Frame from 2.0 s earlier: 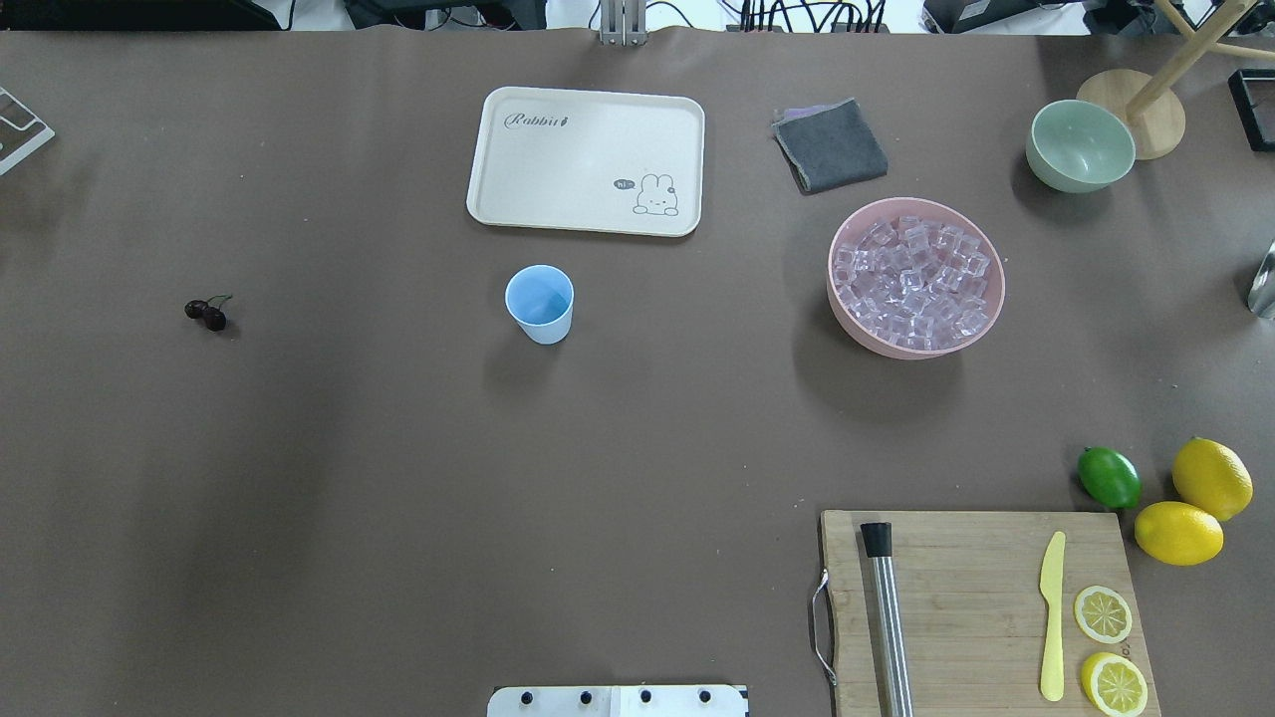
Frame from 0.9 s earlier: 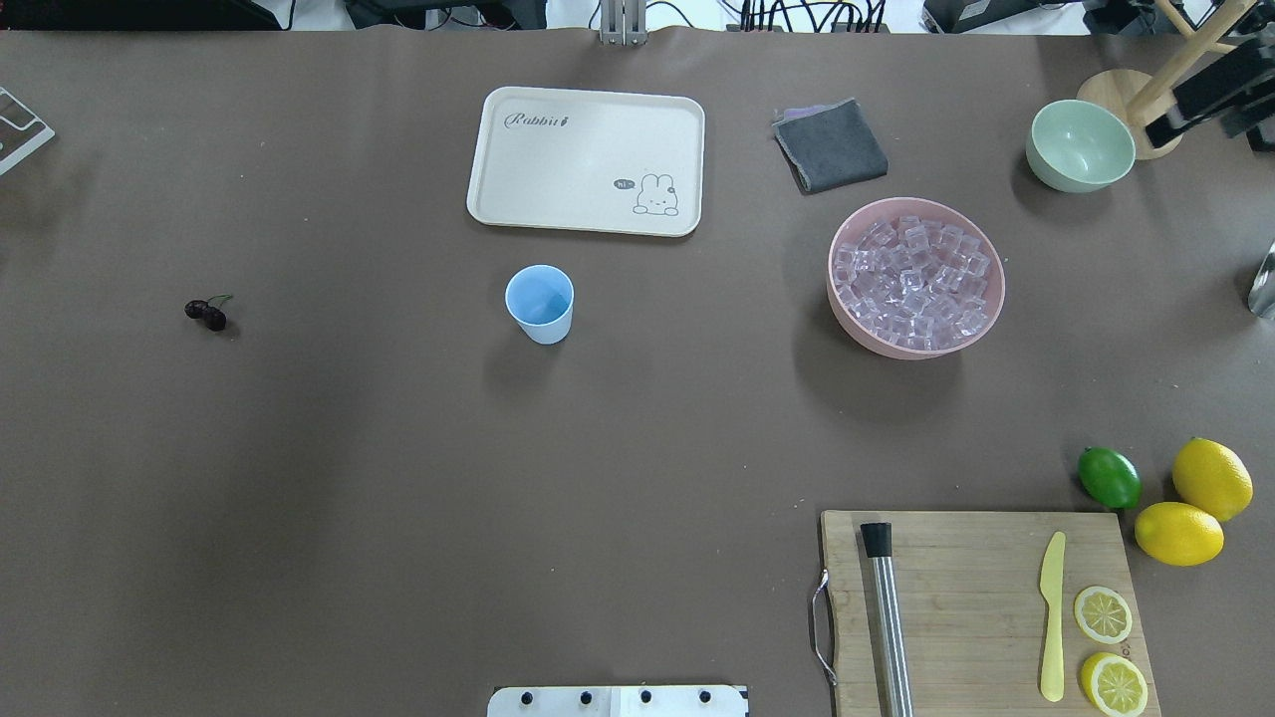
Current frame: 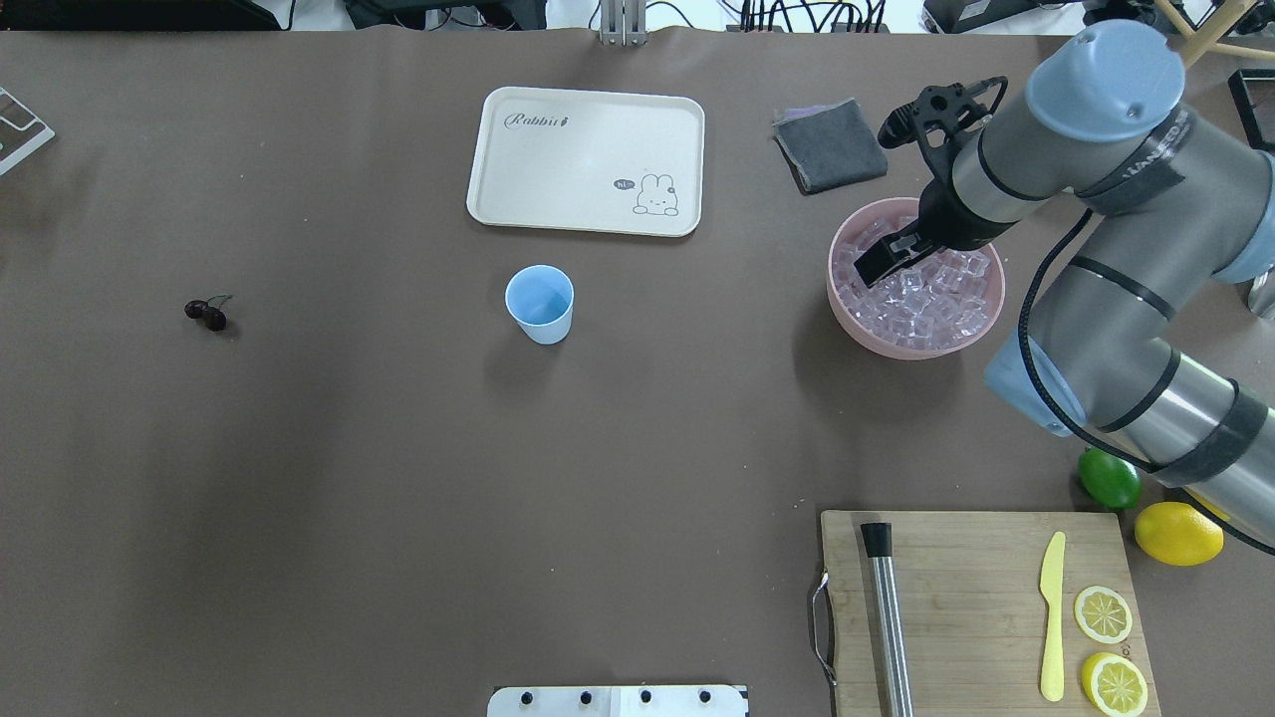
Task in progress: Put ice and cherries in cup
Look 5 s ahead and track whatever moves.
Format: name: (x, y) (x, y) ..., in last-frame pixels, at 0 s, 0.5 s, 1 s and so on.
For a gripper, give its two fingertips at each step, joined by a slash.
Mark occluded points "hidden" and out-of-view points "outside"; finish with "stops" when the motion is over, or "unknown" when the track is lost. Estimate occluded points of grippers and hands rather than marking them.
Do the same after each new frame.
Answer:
clear ice cube: (904, 297) (904, 297) (904, 297) (904, 297) (904, 295) (906, 295) (904, 288) (882, 247) (717, 248) hidden hidden
robot's right gripper: (869, 277)/(934, 245) (875, 277)/(921, 253) (889, 292)/(933, 269) (889, 297)/(931, 275) (892, 294)/(921, 278) (902, 292)/(919, 283) (903, 285)/(918, 277) (878, 247)/(895, 239) (709, 246)/(729, 238) (524, 263)/(544, 257) (517, 287)/(536, 281)

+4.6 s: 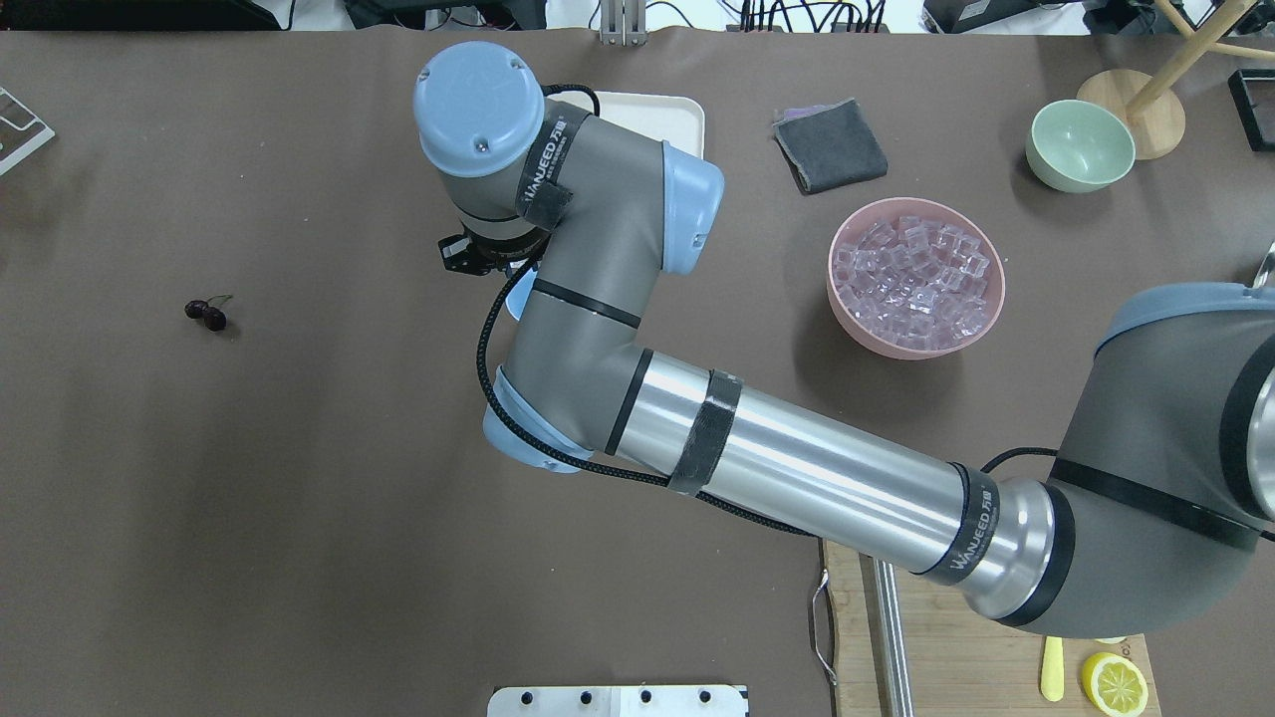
robot's right gripper: (513, 268)/(533, 262) (522, 291)/(542, 285) (525, 287)/(558, 275) (640, 205)/(706, 178) (851, 265)/(907, 224) (876, 276)/(937, 256) (886, 272)/(950, 260) (882, 270)/(943, 262) (891, 280)/(953, 271) (876, 301)/(942, 291) (870, 310)/(940, 298)

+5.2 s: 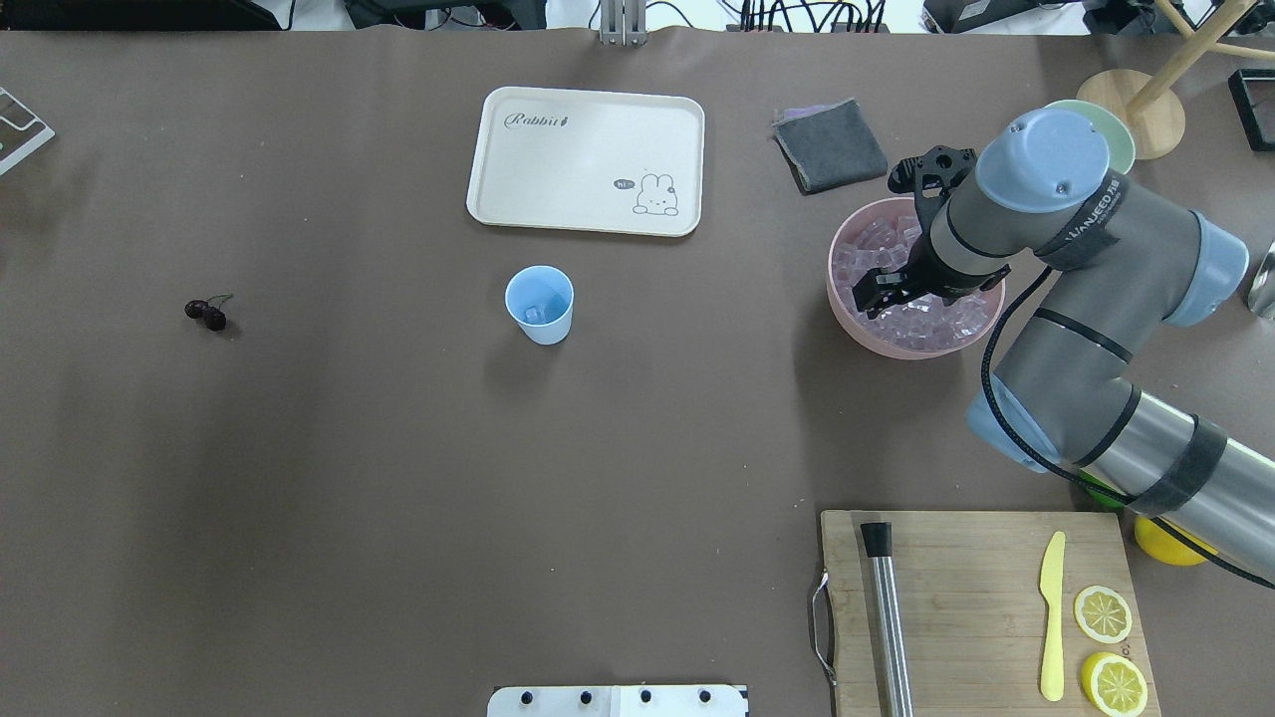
clear ice cube: (916, 305) (915, 304) (914, 303) (913, 304) (912, 305) (866, 267) (769, 238) (606, 235) hidden hidden hidden
robot's right gripper: (872, 309)/(941, 297) (885, 297)/(941, 288) (885, 302)/(935, 294) (888, 305)/(931, 297) (897, 301)/(922, 297) (889, 268)/(915, 264) (755, 234)/(783, 231) (564, 247)/(592, 246) (527, 276)/(554, 275) (524, 285)/(552, 284) (531, 222)/(611, 222)

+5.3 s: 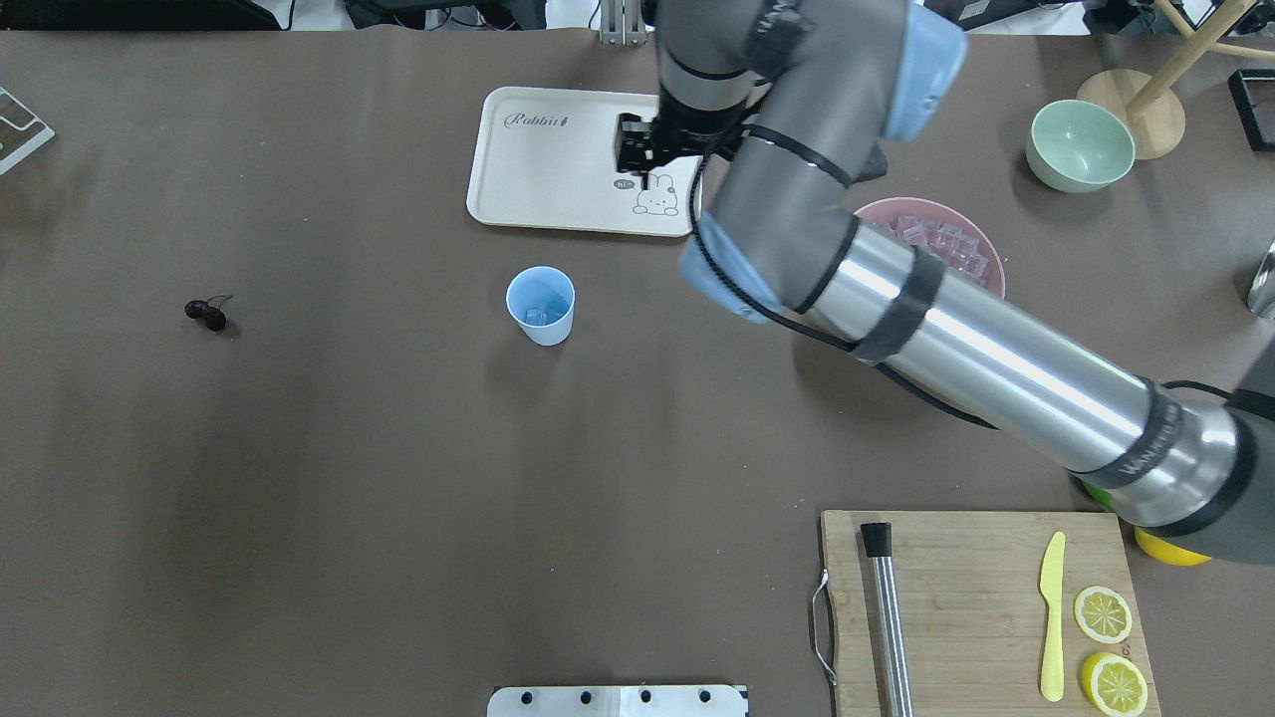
clear ice cube: hidden hidden (884, 255) (884, 255) (884, 255) (884, 254) (836, 241) (751, 220) (651, 222) (564, 258) (551, 285)
robot's right gripper: (647, 183)/(728, 177) (801, 204)/(872, 182) (854, 224)/(919, 190) (876, 247)/(933, 211) (879, 254)/(930, 222) (891, 248)/(913, 234) (895, 236)/(912, 226) (810, 205)/(830, 196) (618, 215)/(639, 212) (547, 257)/(567, 253) (535, 277)/(554, 273)

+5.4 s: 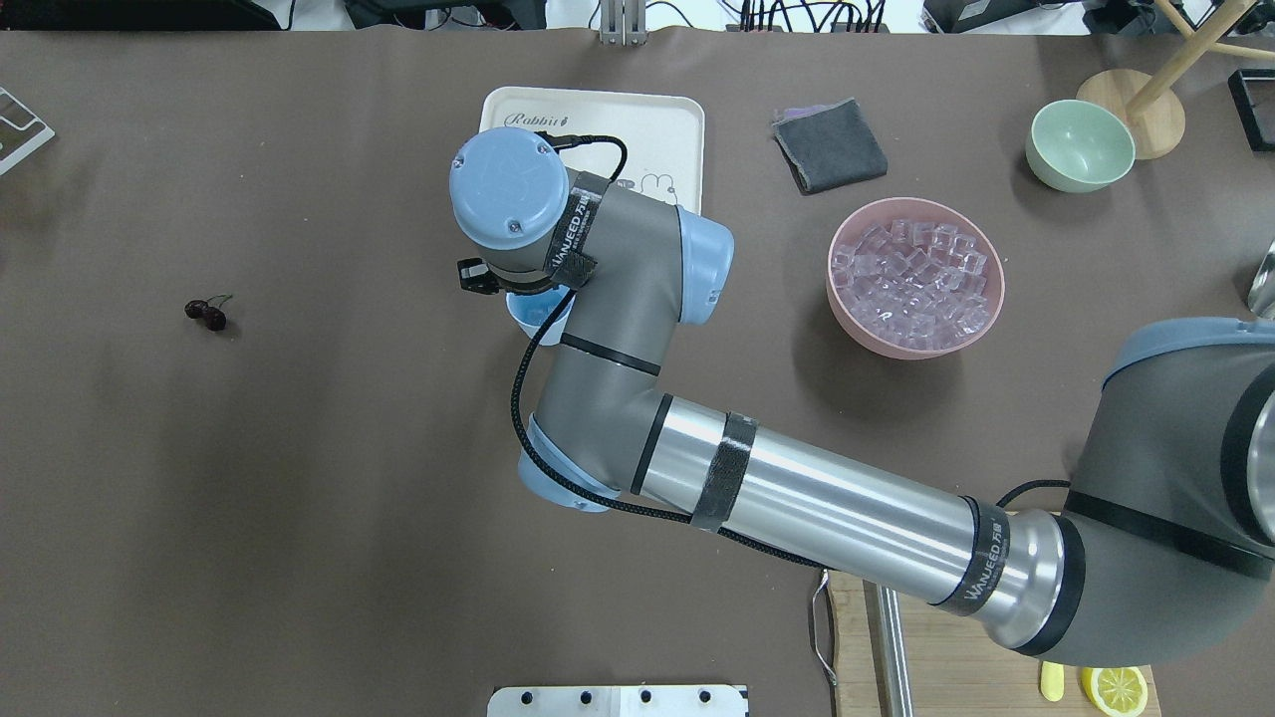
pair of dark cherries: (207, 313) (207, 313) (207, 313) (207, 313) (205, 316) (212, 312) (272, 261) (441, 220) (543, 276) (545, 300) (534, 309)
robot's left gripper: outside (43, 214)/(114, 228) (158, 268)/(223, 280) (178, 291)/(237, 302) (185, 300)/(222, 307) (200, 300)/(219, 302) (266, 248)/(279, 249) (443, 201)/(458, 200) (529, 265)/(543, 264) (531, 281)/(549, 280) (464, 250)/(530, 250)
robot's right gripper: (523, 283)/(553, 278) (566, 223)/(645, 214) (831, 171)/(908, 152) (965, 165)/(1040, 139) (966, 179)/(1041, 152) (959, 184)/(1034, 156) (978, 200)/(1052, 171) (1054, 210)/(1121, 176) (1152, 190)/(1212, 151) (1180, 183)/(1238, 143) (1184, 182)/(1242, 144)

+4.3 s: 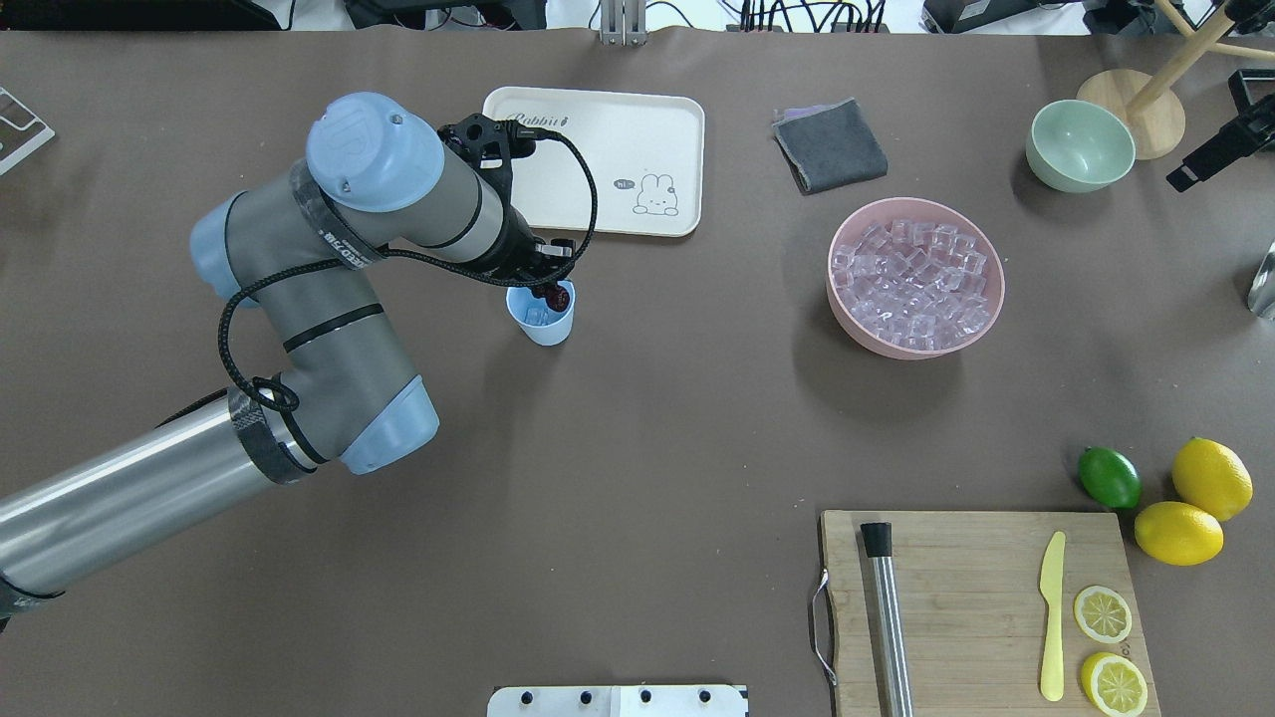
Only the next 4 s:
robot's left gripper: (535, 280)/(549, 280) (500, 266)/(554, 266) (277, 204)/(347, 201) outside outside outside outside outside outside
robot's right gripper: (1177, 183)/(1235, 143) (1181, 184)/(1240, 144) (1221, 177)/outside outside outside outside outside outside outside

